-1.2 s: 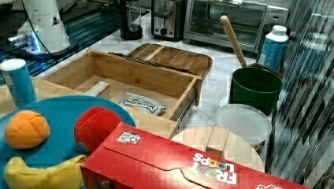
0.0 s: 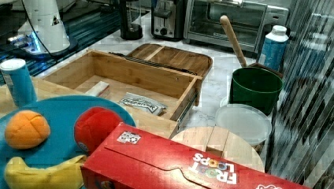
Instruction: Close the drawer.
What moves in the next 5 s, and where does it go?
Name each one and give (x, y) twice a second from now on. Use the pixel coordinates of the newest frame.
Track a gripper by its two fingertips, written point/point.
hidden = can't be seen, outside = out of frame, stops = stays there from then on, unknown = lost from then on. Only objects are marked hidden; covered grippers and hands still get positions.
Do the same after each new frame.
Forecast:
wooden drawer with black handle: (122, 92) (122, 92) (122, 92) (122, 92) (122, 92) (120, 94) (110, 102) (101, 111) (86, 125) (78, 134) (76, 135)
robot gripper: outside outside (168, 15)/(170, 15) (168, 36)/(170, 36) (165, 60)/(167, 58) (152, 66)/(154, 65) (146, 74)/(148, 73) (139, 82)/(142, 81) (128, 94)/(130, 93) (119, 102)/(122, 101) (117, 104)/(121, 102)

